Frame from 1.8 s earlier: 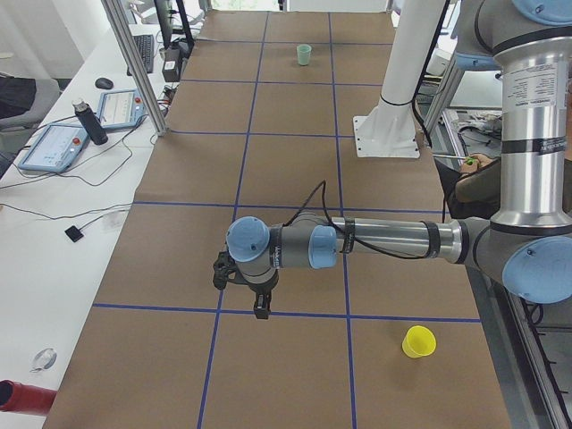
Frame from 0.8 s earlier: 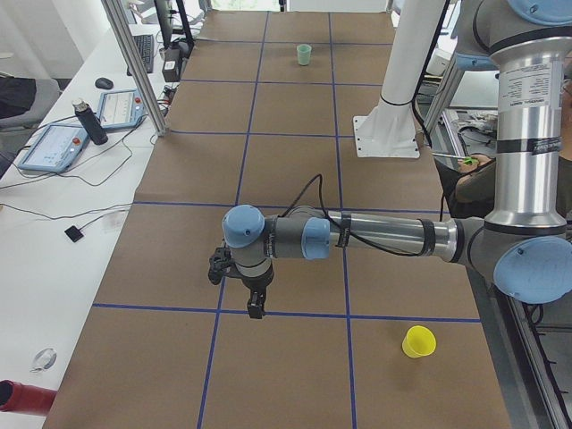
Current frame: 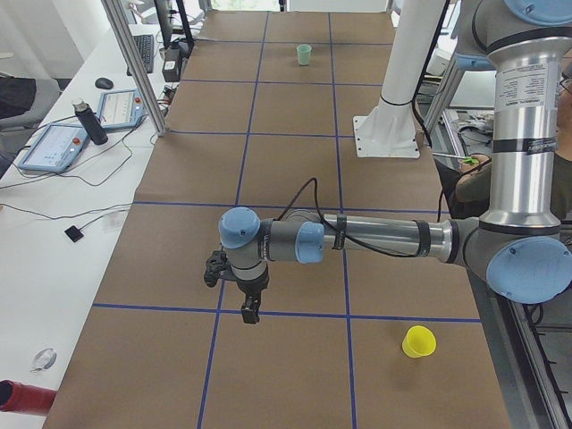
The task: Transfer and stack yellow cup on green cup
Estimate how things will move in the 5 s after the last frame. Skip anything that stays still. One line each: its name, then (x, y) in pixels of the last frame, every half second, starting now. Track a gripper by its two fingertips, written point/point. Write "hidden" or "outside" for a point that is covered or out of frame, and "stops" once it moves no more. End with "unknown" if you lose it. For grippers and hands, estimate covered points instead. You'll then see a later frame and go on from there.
robot's left gripper: (256, 319)/(264, 289) (258, 312)/(265, 281) (259, 302)/(266, 272) (264, 293)/(269, 263) (277, 289)/(272, 262) (297, 306)/(282, 281) (303, 320)/(285, 297) (300, 335)/(277, 316) (306, 337)/(278, 327) (321, 326)/(292, 327) (350, 323)/(321, 333)
robot's right gripper: (282, 13)/(283, 6) (281, 15)/(282, 8) (280, 21)/(279, 14) (280, 27)/(277, 21) (281, 29)/(278, 24) (282, 32)/(279, 27) (282, 34)/(280, 29) (282, 35)/(279, 29) (281, 36)/(278, 30) (280, 39)/(276, 32) (279, 41)/(275, 34)

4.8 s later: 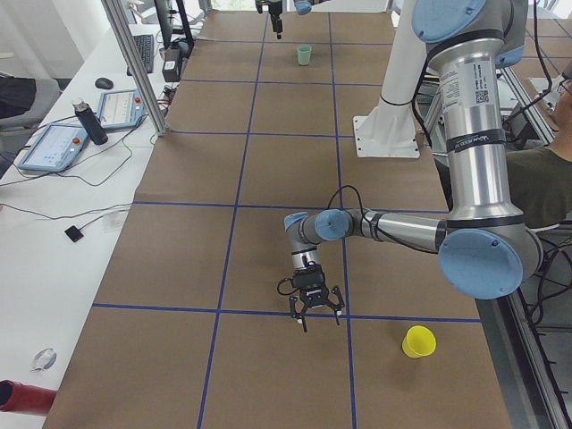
yellow cup: (418, 342) (418, 342) (418, 342) (418, 342) (419, 342) (420, 343) (421, 343) (425, 346) (420, 350) (395, 357) (364, 362)
robot's left gripper: (338, 325)/(308, 332) (372, 321)/(346, 335) (398, 331)/(375, 349) (412, 324)/(391, 344) (423, 335)/(402, 356) (424, 335)/(404, 355) (428, 335)/(408, 354) (431, 343)/(416, 358) (433, 345)/(415, 359) (418, 361)/(396, 370) (379, 369)/(354, 370)

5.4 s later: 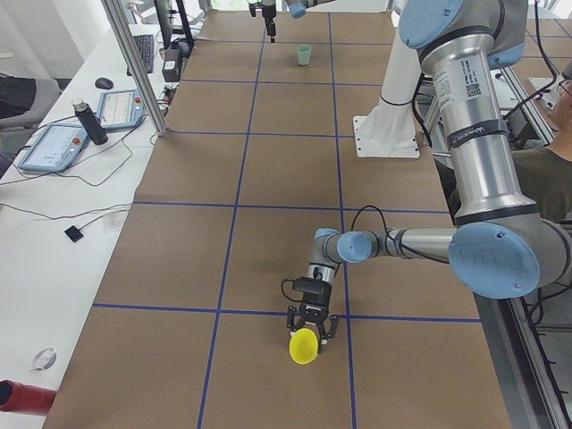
yellow cup: (304, 346) (249, 283) (194, 219) (197, 179) (214, 145) (231, 111) (246, 110) (259, 117) (267, 118) (271, 117) (275, 115)
robot's left gripper: (314, 353)/(293, 347) (231, 307)/(219, 296) (191, 231)/(187, 218) (189, 170)/(192, 157) (209, 137)/(215, 126) (231, 116)/(239, 106) (244, 116)/(254, 107) (255, 126)/(266, 121) (262, 127)/(274, 122) (265, 126)/(277, 121) (275, 125)/(286, 121)
robot's right gripper: (273, 44)/(269, 37) (272, 44)/(268, 37) (271, 44)/(267, 37) (269, 45)/(265, 37) (262, 44)/(259, 37) (253, 55)/(252, 48) (253, 69)/(252, 63) (263, 79)/(260, 74) (272, 93)/(269, 88) (272, 102)/(269, 96) (276, 106)/(273, 100)

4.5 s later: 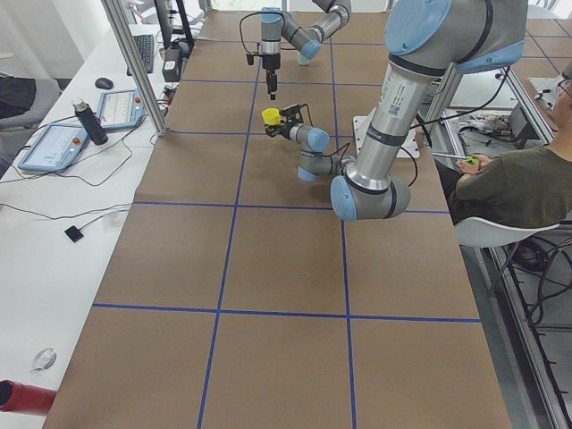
yellow cup: (271, 117) (275, 115) (279, 113) (283, 112) (283, 111) (284, 110) (281, 91) (277, 66) (286, 46) (300, 37) (301, 39)
robot's left gripper: (266, 126)/(278, 121) (275, 125)/(287, 120) (276, 121)/(288, 116) (276, 119)/(288, 114) (276, 118)/(288, 113) (275, 116)/(290, 110) (275, 114)/(291, 107) (274, 118)/(290, 109) (271, 122)/(285, 111) stops
robot's right gripper: (272, 102)/(270, 96) (277, 107)/(274, 101) (279, 109)/(277, 104) (281, 110)/(280, 107) (282, 111)/(282, 109) (283, 108)/(283, 108) (279, 96)/(279, 95) (270, 63)/(271, 63) (291, 38)/(291, 38) (302, 31)/(302, 31) (303, 33)/(303, 32)

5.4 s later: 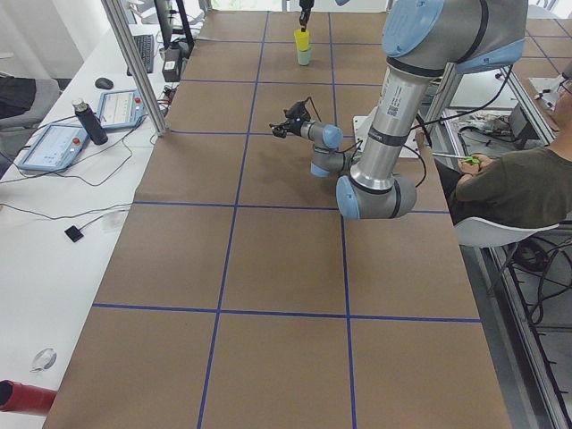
robot's left gripper: (270, 125)/(283, 112) (270, 125)/(283, 112) (270, 126)/(283, 113) (246, 145)/(257, 131) (200, 176)/(209, 161) (169, 211)/(180, 192) (168, 225)/(179, 201) (172, 265)/(185, 237) (186, 294)/(203, 267) (236, 301)/(248, 272) (253, 300)/(263, 270)
robot's right gripper: (303, 34)/(303, 34) (303, 35)/(303, 34) (302, 37)/(304, 32) (291, 38)/(296, 30) (275, 37)/(280, 30) (263, 34)/(268, 27) (263, 24)/(265, 17) (266, 17)/(267, 10) (267, 16)/(269, 9) (272, 16)/(272, 8) (273, 14)/(274, 7)

